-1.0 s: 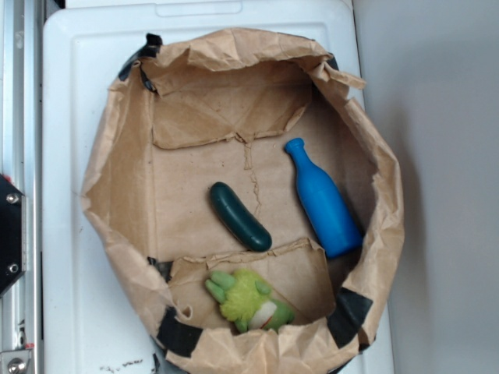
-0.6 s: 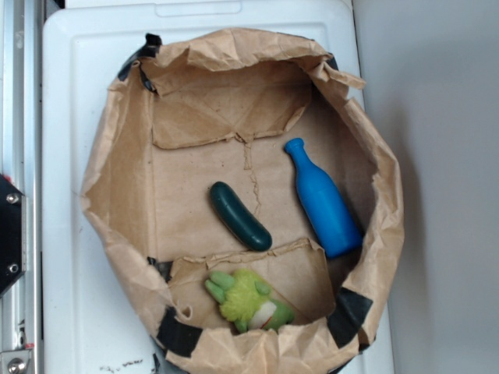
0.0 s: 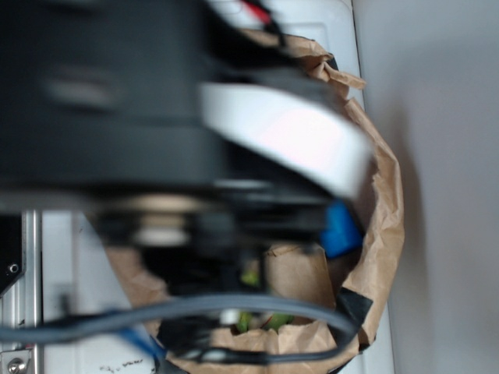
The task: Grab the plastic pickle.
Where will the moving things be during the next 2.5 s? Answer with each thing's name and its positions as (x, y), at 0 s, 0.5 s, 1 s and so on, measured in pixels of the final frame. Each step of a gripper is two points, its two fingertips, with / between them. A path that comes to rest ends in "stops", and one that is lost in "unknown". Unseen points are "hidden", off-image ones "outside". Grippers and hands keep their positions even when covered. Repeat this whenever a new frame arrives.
dark green plastic pickle: hidden hidden hidden (239, 217) (240, 216) (257, 213)
black robot gripper: (175, 206)/(230, 160) (267, 195)/(325, 156) (261, 191)/(317, 156) (242, 201)/(290, 166) (229, 212)/(267, 183) (235, 215)/(257, 191)

